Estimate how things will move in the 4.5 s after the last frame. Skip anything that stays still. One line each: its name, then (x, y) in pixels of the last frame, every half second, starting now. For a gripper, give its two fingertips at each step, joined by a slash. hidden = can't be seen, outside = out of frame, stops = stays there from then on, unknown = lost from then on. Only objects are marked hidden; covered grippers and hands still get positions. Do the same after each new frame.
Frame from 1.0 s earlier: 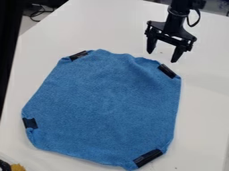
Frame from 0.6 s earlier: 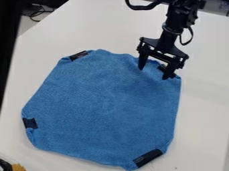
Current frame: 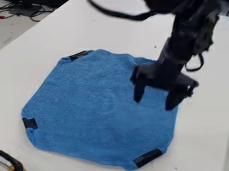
blue cloth: (104, 106) (104, 106) (104, 106) (105, 107) (106, 109) (98, 97) (92, 92) (86, 88) stops
black robot gripper: (137, 102)/(168, 110) (120, 137)/(152, 146) (127, 156)/(160, 165) (131, 160)/(159, 166) (141, 157)/(149, 160) (135, 113)/(142, 114) (103, 81)/(108, 82) (80, 76)/(86, 78) (72, 71)/(84, 74) (67, 62)/(87, 68)

